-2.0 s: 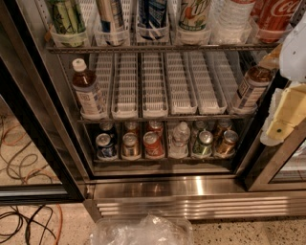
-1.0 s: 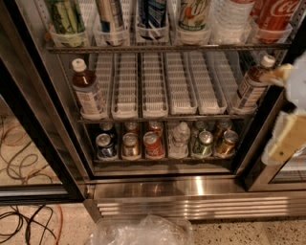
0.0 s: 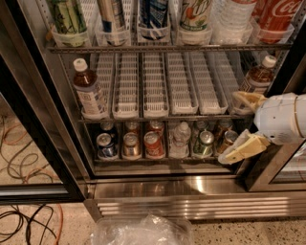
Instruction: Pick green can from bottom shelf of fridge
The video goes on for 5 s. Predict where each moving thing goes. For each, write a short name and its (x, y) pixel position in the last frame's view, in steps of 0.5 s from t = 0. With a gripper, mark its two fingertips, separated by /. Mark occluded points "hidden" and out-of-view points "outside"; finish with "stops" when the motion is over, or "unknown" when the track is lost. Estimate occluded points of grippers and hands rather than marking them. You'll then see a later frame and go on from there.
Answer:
robot gripper: (221, 160)/(234, 95) (216, 158)/(235, 96) (203, 167)/(233, 111) (196, 175)/(236, 127) (193, 180)/(239, 137) (193, 183)/(241, 143) (194, 190)/(248, 154) (187, 184)/(244, 151) (183, 181)/(242, 150) (184, 178)/(242, 150) (188, 173)/(247, 152)

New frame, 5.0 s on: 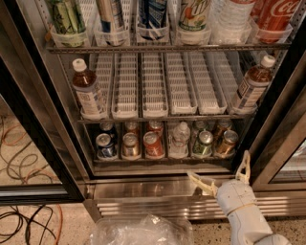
robot gripper: (188, 173)/(247, 152) (188, 180)/(243, 160) (188, 177)/(242, 161) (186, 176)/(238, 163) (184, 175)/(234, 163) (182, 174)/(230, 162) (185, 167)/(222, 159) (188, 165)/(217, 159) (190, 161)/(216, 156) (190, 156)/(217, 151) (190, 151)/(217, 147)

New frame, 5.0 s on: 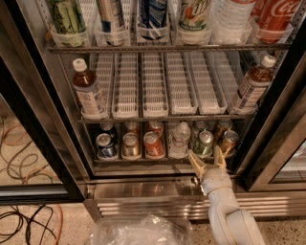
green soda can: (203, 144) (203, 144) (203, 144) (203, 143) (202, 142) (202, 141) (202, 141) (202, 141) (203, 142) (203, 139) (201, 135)
robot gripper: (190, 151)/(217, 147) (190, 149)/(215, 145) (188, 147)/(215, 143) (187, 143)/(214, 139) (185, 138)/(213, 135) (188, 137)/(213, 135) (190, 135)/(212, 134) (191, 136)/(212, 135) (191, 137)/(213, 136) (191, 135)/(213, 133) (189, 133)/(212, 129)

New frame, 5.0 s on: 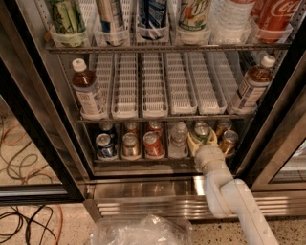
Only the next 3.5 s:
green soda can: (201, 135) (204, 135) (209, 142) (211, 151) (206, 159) (204, 160) (204, 162) (205, 174)
green soda can: (198, 132) (199, 132) (200, 138) (202, 143) stops
robot gripper: (189, 133)/(212, 129) (192, 132)/(215, 128) (197, 139)/(221, 136) (199, 149)/(222, 144) (194, 159)/(216, 151) (193, 162)/(213, 152) (192, 164)/(213, 153) (192, 176)/(212, 162)

